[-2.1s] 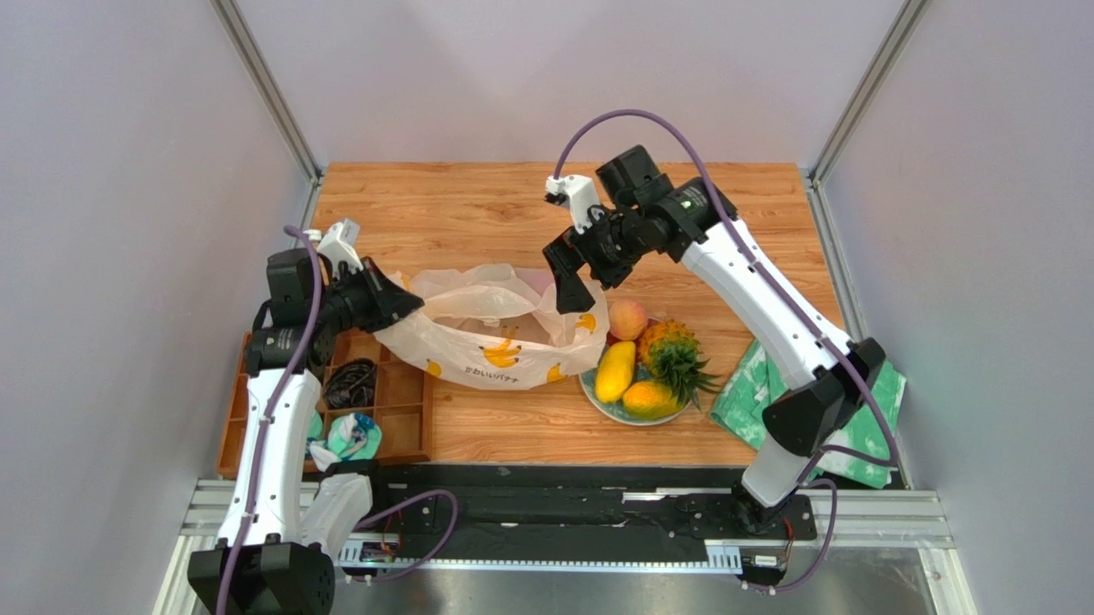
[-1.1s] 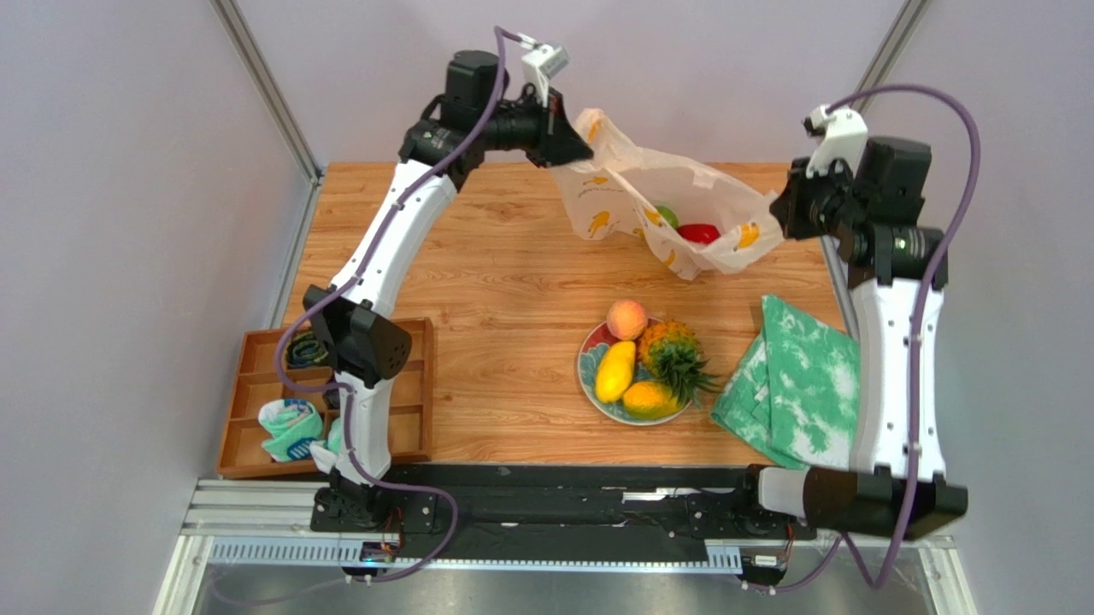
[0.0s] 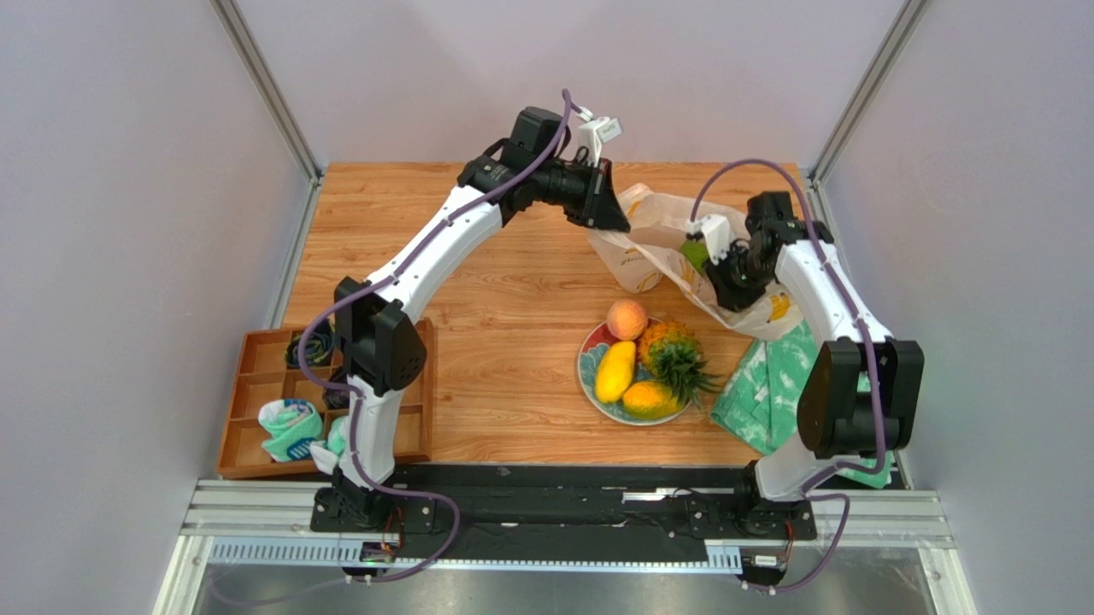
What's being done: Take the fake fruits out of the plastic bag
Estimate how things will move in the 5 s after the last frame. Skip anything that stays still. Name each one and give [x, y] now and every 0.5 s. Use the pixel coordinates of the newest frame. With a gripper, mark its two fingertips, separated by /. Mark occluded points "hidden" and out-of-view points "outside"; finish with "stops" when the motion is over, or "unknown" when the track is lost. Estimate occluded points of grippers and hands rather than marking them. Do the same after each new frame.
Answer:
banana-print plastic bag: [696, 260] [689, 253] [681, 245] [686, 239] [679, 245] [676, 277] [685, 278] [679, 273] [676, 267] [671, 252] [673, 246]
round green fruit: [696, 255] [697, 253] [687, 247] [685, 239] [684, 239] hidden [680, 264] [680, 263] [678, 256] [675, 242] [675, 236]
red bell pepper: hidden [737, 268] hidden [726, 239] [718, 241] hidden [722, 271] [721, 271] [720, 265] [716, 247] [720, 236]
robot's left gripper: [631, 229]/[631, 229] [622, 246]/[622, 246] [625, 248]/[625, 248] [631, 235]/[631, 235] [629, 245]/[629, 245] [605, 272]/[605, 272] [615, 257]/[615, 257] stops
robot's right gripper: [720, 308]/[721, 307] [720, 268]/[740, 254] [731, 268]/[744, 260] [723, 227]/[729, 223] [715, 282]/[728, 275] [740, 333]/[751, 326] [708, 261]/[712, 257] [699, 272]/[701, 269] [695, 254]/[695, 253] [722, 210]/[722, 210] [696, 229]/[706, 221]

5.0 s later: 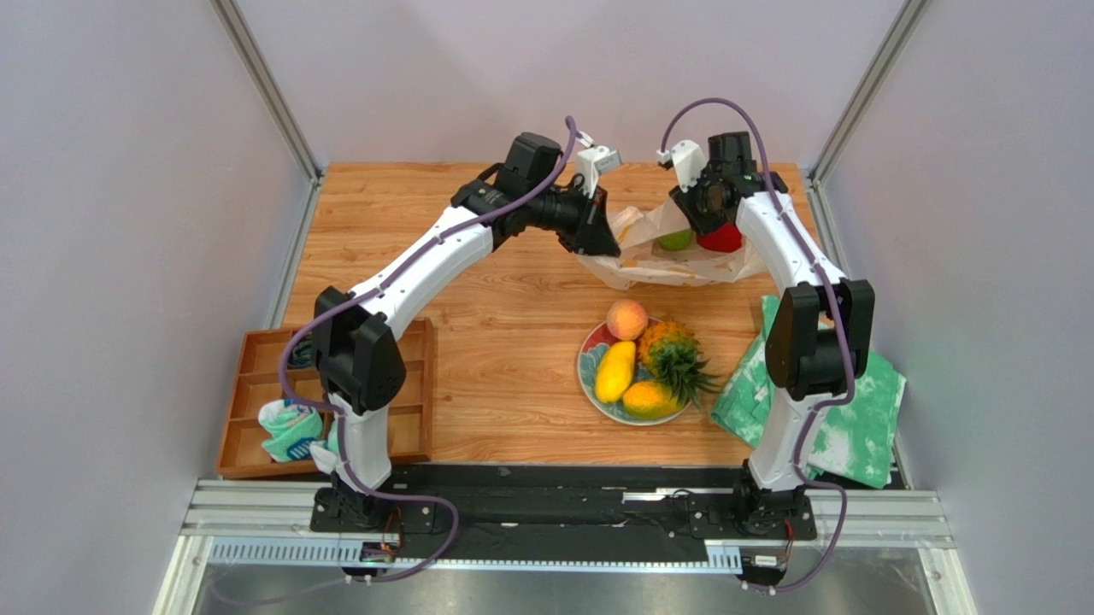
banana-print plastic bag: [673, 246] [671, 247] [657, 249] [676, 240] [691, 265] [697, 271] [712, 273] [694, 269] [690, 261] [685, 259] [687, 246]
round green fruit: [675, 236] [670, 240] hidden hidden hidden [682, 261] [704, 272] [697, 273] [694, 272] [692, 259] [681, 256]
red bell pepper: [720, 236] [714, 234] hidden [685, 222] [708, 249] hidden [748, 280] [745, 279] [734, 268] [723, 261] [732, 260]
robot's left gripper: [621, 253]/[621, 253] [627, 265]/[627, 265] [638, 283]/[638, 283] [626, 296]/[626, 296] [617, 296]/[617, 296] [634, 267]/[634, 267] [641, 257]/[641, 257] [638, 272]/[638, 272] [642, 270]/[642, 270] [642, 270]/[642, 270] [648, 248]/[648, 248]
robot's right gripper: [696, 229]/[706, 221] [654, 261]/[692, 251] [634, 241]/[665, 234] [683, 242]/[687, 242] [713, 282]/[728, 278] [718, 286]/[741, 282] [746, 314]/[772, 312] [711, 277]/[742, 271] [675, 263]/[717, 258] [673, 268]/[702, 264] [682, 238]/[711, 218]

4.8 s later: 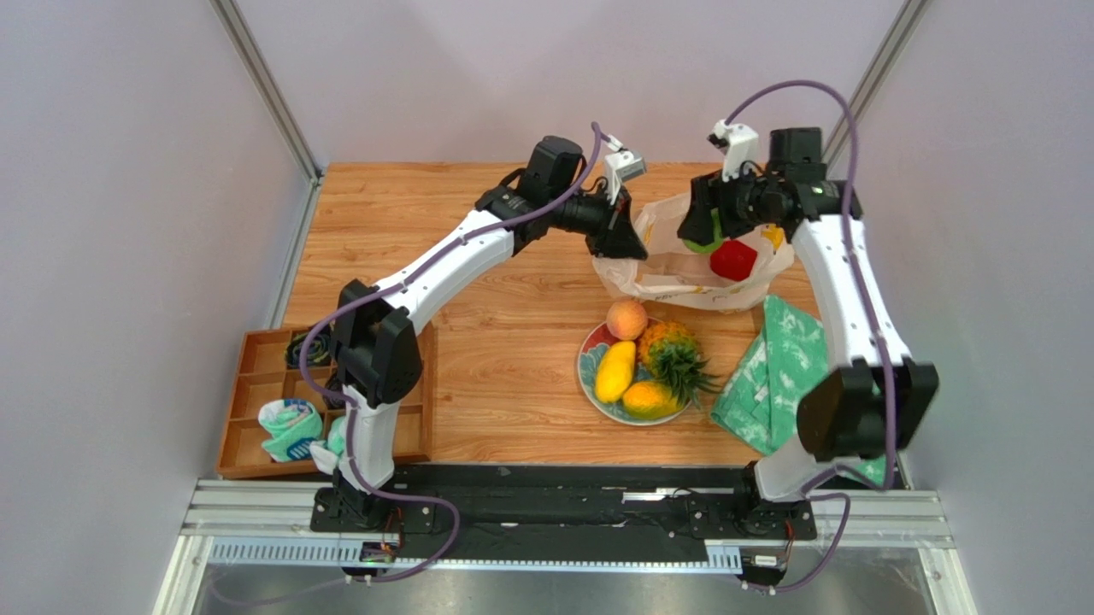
banana-print plastic bag: [691, 255] [680, 227] [682, 220] [686, 221] [688, 220] [679, 229] [679, 250] [694, 278] [693, 278] [689, 262] [688, 262]
round green fruit: [703, 234] [632, 305] [593, 329] [597, 339] stops
red bell pepper: [732, 260] hidden hidden hidden [721, 250] [721, 251] hidden [749, 282] [738, 275] hidden [730, 261]
robot's left gripper: [648, 256]/[648, 256] [620, 187]/[620, 187] [609, 191]/[609, 191] [606, 200]/[606, 200] [606, 196]/[606, 196] [608, 195]/[608, 195] [613, 221]/[613, 221] [635, 264]/[635, 264] [641, 271]/[641, 271] stops
robot's right gripper: [682, 233]/[711, 222] [623, 318]/[638, 289] [582, 348]/[588, 319] [587, 359]/[594, 331] [588, 366]/[599, 327] [628, 263]/[652, 226] [683, 277]/[689, 273] [717, 301]/[727, 292] [719, 279]/[739, 250] [715, 269]/[725, 236] [716, 252]/[718, 246]

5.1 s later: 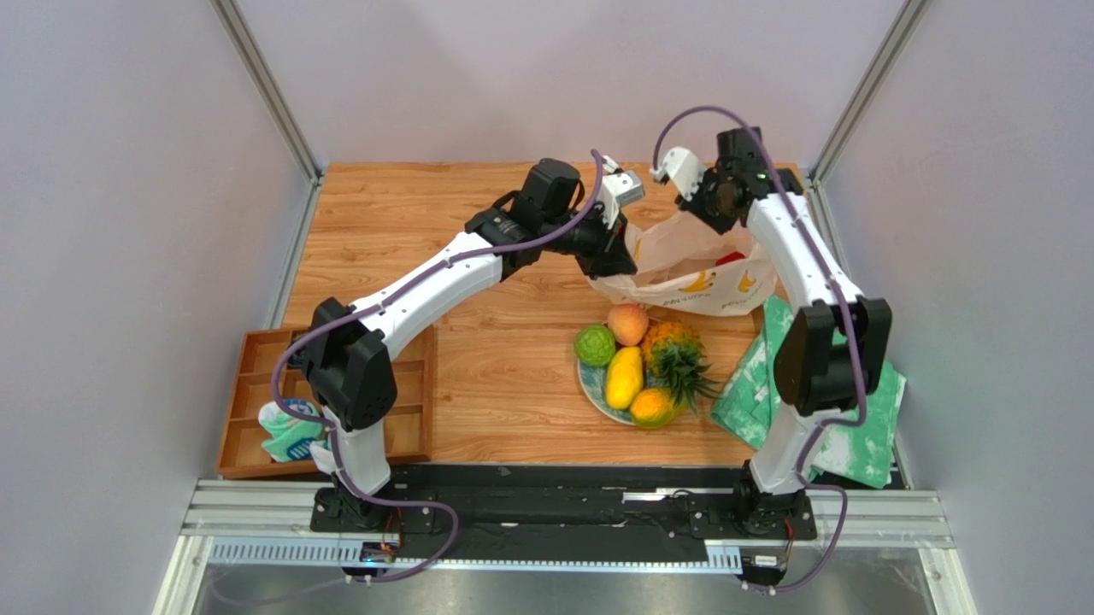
banana-print plastic bag: [689, 265] [689, 260] [677, 193] [704, 281] [713, 279] [705, 274] [702, 253] [698, 256] [699, 269] [703, 262] [703, 249]
red bell pepper: [730, 261] hidden hidden hidden [721, 301] [721, 301] [735, 288] [721, 282] hidden [734, 296] [709, 285]
robot's left gripper: [638, 271]/[638, 271] [633, 249]/[633, 249] [639, 108]/[639, 108] [625, 234]/[625, 234] [639, 232]/[639, 232] [658, 209]/[658, 209] [668, 180]/[668, 180] [668, 184]/[668, 184] [666, 200]/[666, 200] stops
robot's right gripper: [708, 224]/[712, 218] [704, 281]/[713, 273] [763, 201]/[776, 195] [773, 383]/[789, 377] [726, 311]/[747, 291] [704, 289]/[718, 269] [709, 262]/[725, 239] [700, 328]/[702, 319] [703, 324]/[705, 313] [708, 313]/[726, 276] [717, 310]/[741, 273]

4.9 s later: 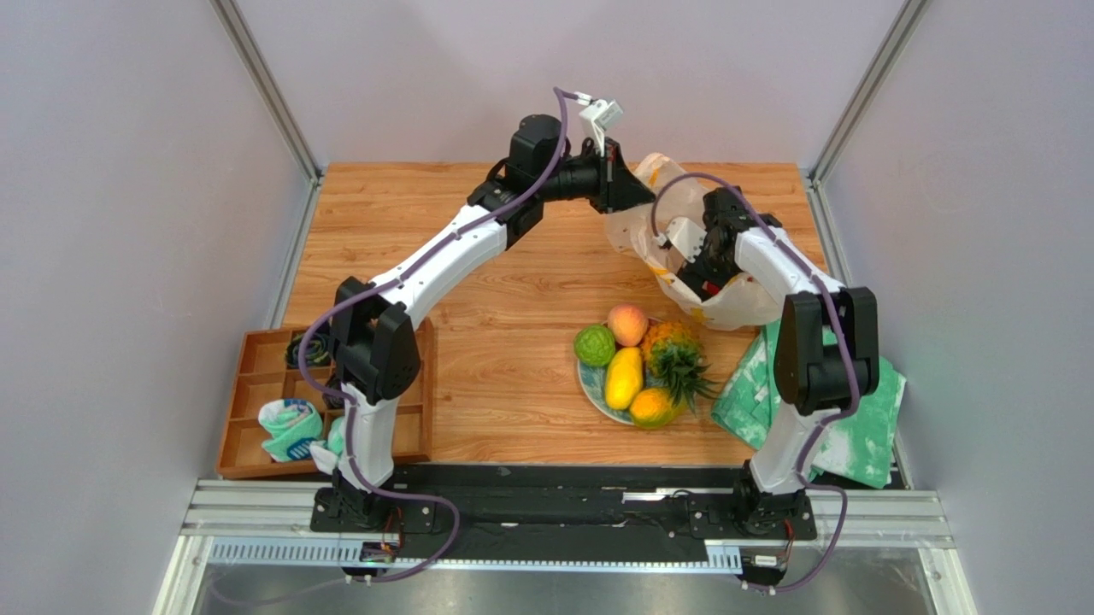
banana-print plastic bag: [703, 249] [703, 249] [701, 231] [703, 236] [698, 241] [701, 229] [693, 173] [691, 260] [704, 284] stops
red bell pepper: [709, 285] hidden hidden [727, 251] [723, 241] [725, 208] [723, 165] [735, 253] [747, 320] [746, 317] [747, 276]
robot's left gripper: [658, 198]/[658, 198] [666, 209]/[666, 209] [666, 199]/[666, 199] [647, 185]/[666, 193] [638, 210]/[664, 223] [644, 263]/[659, 265] [631, 256]/[659, 260] [615, 211]/[642, 216] [626, 224]/[653, 229] stops
robot's right gripper: [716, 306]/[740, 269] [721, 312]/[739, 287] [708, 241]/[736, 213] [707, 248]/[739, 230] [704, 244]/[738, 228] [703, 198]/[740, 191] [695, 147]/[729, 145] [717, 255]/[752, 251] [732, 318]/[766, 310] [722, 324]/[767, 313] [730, 291]/[760, 285]

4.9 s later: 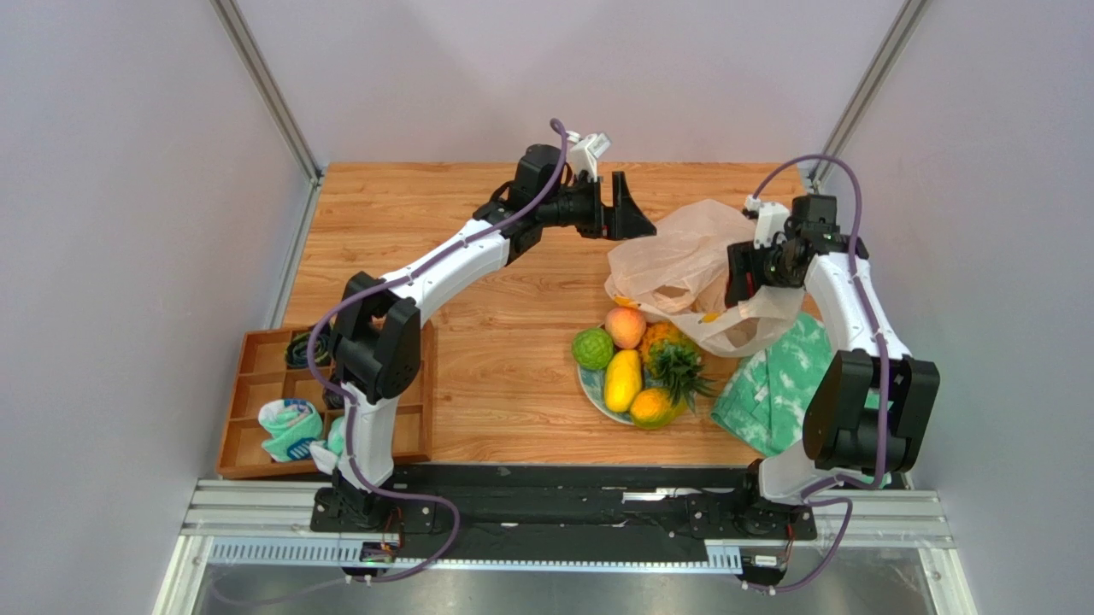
banana-print plastic bag: [704, 277] [716, 267] [719, 266] [725, 264] [727, 261] [727, 261] [727, 261] [727, 261] [725, 262] [712, 270] [706, 270]
red bell pepper: [747, 280] [744, 241] [668, 286] [621, 334] [631, 350] stops
robot's left gripper: [629, 228]/[656, 230] [628, 225]/[654, 228] [602, 200]/[630, 205] [512, 160]/[544, 168] [451, 204]/[486, 214] [444, 204]/[481, 213] [445, 203]/[481, 213] [448, 203]/[483, 213] [450, 202]/[485, 212] [453, 204]/[488, 212] [457, 215]/[491, 227]
robot's right gripper: [729, 300]/[759, 294] [731, 255]/[763, 246] [668, 279]/[693, 258] [625, 366]/[641, 336] [625, 362]/[647, 333] [622, 365]/[643, 337] [619, 371]/[648, 332] [619, 376]/[649, 335] [618, 381]/[647, 340] [615, 337]/[647, 300] [734, 324]/[736, 321]

